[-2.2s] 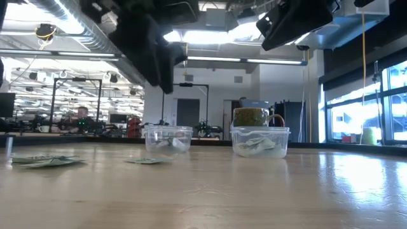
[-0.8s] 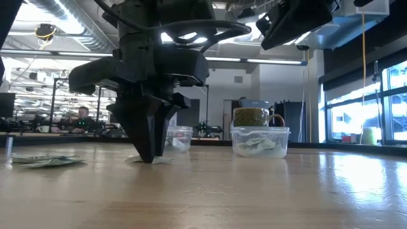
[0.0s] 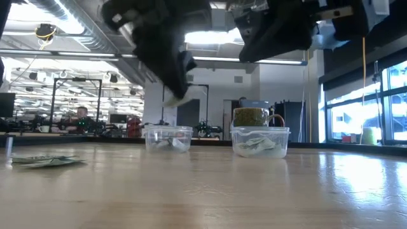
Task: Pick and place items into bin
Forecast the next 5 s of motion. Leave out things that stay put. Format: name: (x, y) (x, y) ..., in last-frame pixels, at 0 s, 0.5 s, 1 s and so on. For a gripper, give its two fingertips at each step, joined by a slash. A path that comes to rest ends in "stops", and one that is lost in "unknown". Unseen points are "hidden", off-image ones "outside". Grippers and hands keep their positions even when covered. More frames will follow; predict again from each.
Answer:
green banknote: (184, 97) (201, 63) (211, 45) (217, 40) (222, 38) (223, 37) (223, 38) (228, 55) (244, 99) (253, 120) (259, 123)
robot's left gripper: (184, 102)/(180, 100) (205, 58)/(204, 51) (213, 52)/(213, 44) (223, 40)/(222, 32) (226, 40)/(226, 33) (227, 35)/(226, 27) (226, 34)/(226, 27) (218, 45)/(217, 36) (144, 99)/(138, 93) (127, 96)/(119, 90) (125, 95)/(117, 90)
robot's right gripper: (252, 59)/(245, 60) (239, 51)/(234, 48) (234, 37)/(228, 35) (234, 35)/(228, 32) (243, 27)/(236, 24) (240, 29)/(234, 27) (238, 29)/(236, 28) (236, 36)/(235, 36) (250, 82)/(249, 82) (256, 105)/(256, 105) (260, 109)/(259, 109)

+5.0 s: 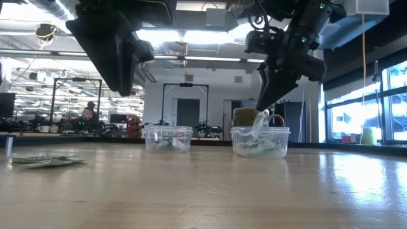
green banknote: (259, 123) (256, 129) (254, 134) stops
green banknote: (43, 158) (43, 158) (43, 158) (43, 158) (42, 157) (39, 153) (62, 131) (146, 89) (176, 70) (190, 56) (204, 43)
robot's left gripper: (125, 95)/(117, 90) (129, 95)/(122, 91) (99, 124)/(90, 124) (67, 139)/(56, 139) (48, 166)/(35, 168) (42, 163)/(37, 164) (60, 136)/(56, 135) (161, 94)/(159, 91) (202, 50)/(201, 45) (206, 46)/(205, 41) (215, 39)/(214, 34)
robot's right gripper: (260, 109)/(259, 109) (249, 103)/(248, 102) (266, 114)/(264, 112) (264, 113)/(262, 112) (263, 113)/(262, 112) (262, 112)/(261, 111) (254, 107)/(252, 106) (241, 75)/(234, 75) (229, 40)/(222, 40) (233, 31)/(224, 32) (237, 27)/(218, 30)

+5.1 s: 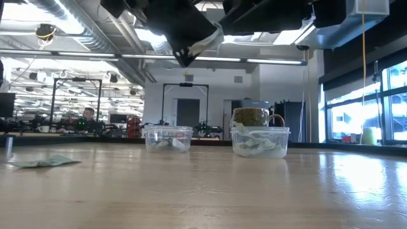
green banknote: (254, 134) (254, 134) (254, 134) (254, 134) (254, 134) (254, 134) (254, 134) (254, 135) (256, 138) (258, 142) (258, 142)
green banknote: (207, 41) (212, 38) (217, 31) (217, 33) (217, 34) (218, 41) (223, 69) (233, 99) (246, 125) (253, 133) (256, 135)
robot's left gripper: (216, 40)/(214, 35) (220, 35)/(219, 30) (224, 29)/(223, 25) (221, 34)/(219, 30) (223, 33)/(221, 29) (222, 32)/(221, 29) (207, 56)/(199, 44) (145, 87)/(132, 72) (144, 89)/(130, 77) (146, 90)/(132, 78) (139, 93)/(124, 82)
robot's right gripper: (237, 27)/(217, 30) (236, 29)/(221, 33) (237, 32)/(223, 36) (242, 26)/(226, 30) (233, 17)/(223, 20) (229, 20)/(229, 20) (230, 22)/(230, 22) (234, 84)/(234, 84) (251, 123)/(251, 123) (259, 130)/(259, 130) (261, 124)/(256, 120)

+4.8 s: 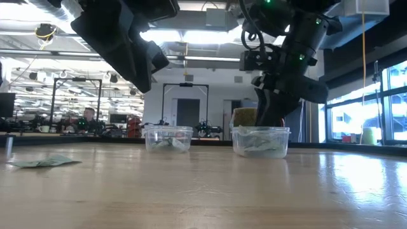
green banknote: (45, 162) (45, 162) (44, 161) (44, 161) (44, 161) (45, 161) (49, 156) (76, 131) (162, 74) (205, 38) (213, 31)
robot's left gripper: (146, 90)/(132, 78) (134, 97)/(119, 87) (95, 110)/(78, 105) (64, 138)/(43, 139) (54, 164)/(32, 169) (44, 170)/(32, 173) (50, 159)/(42, 160) (76, 134)/(71, 134) (180, 60)/(178, 55) (206, 35)/(205, 28) (213, 31)/(212, 24)
robot's right gripper: (261, 131)/(257, 128) (260, 112)/(255, 110) (258, 112)/(254, 109) (257, 112)/(254, 109) (257, 112)/(254, 109) (257, 112)/(254, 109) (258, 112)/(254, 109) (255, 108)/(249, 107) (231, 62)/(219, 57) (226, 35)/(213, 28) (222, 29)/(211, 23)

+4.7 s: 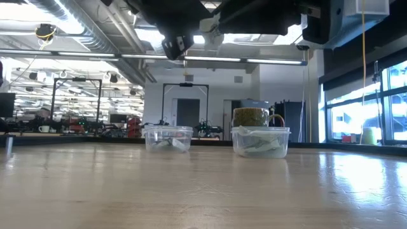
green banknote: (212, 31) (213, 31) (214, 33) (223, 58) (241, 102) (255, 124) (266, 142) stops
robot's left gripper: (212, 30)/(211, 23) (213, 30)/(213, 23) (213, 31)/(212, 25) (195, 49)/(189, 39) (120, 106)/(114, 102) (116, 105)/(109, 101) (116, 106)/(109, 102) (115, 106)/(109, 102) (116, 106)/(109, 102) (102, 107)/(95, 103) (8, 108)/outside
robot's right gripper: (222, 29)/(210, 22) (220, 27)/(212, 23) (219, 30)/(218, 30) (226, 47)/(226, 47) (243, 105)/(243, 105) (257, 122)/(257, 122) (263, 143)/(263, 143) (262, 138)/(260, 137) (258, 132)/(255, 128) (260, 126)/(258, 122) (258, 100)/(256, 98)

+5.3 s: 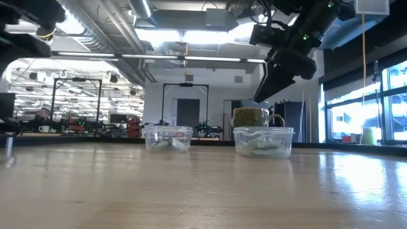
pinkish banknote: hidden hidden hidden hidden hidden hidden (121, 107) (168, 108) (173, 122) (171, 137) (170, 142)
robot's left gripper: outside outside outside outside outside outside (133, 101)/(132, 103) (178, 102)/(178, 102) (175, 125)/(175, 126) (168, 116)/(168, 118) (96, 88)/(83, 79)
robot's right gripper: (256, 100)/(256, 98) (252, 97)/(251, 96) (248, 95)/(248, 93) (247, 94)/(247, 92) (247, 94)/(247, 92) (247, 94)/(247, 92) (248, 94)/(247, 92) (251, 97)/(250, 95) (252, 98)/(251, 96) (254, 99)/(253, 97) (260, 103)/(259, 101)

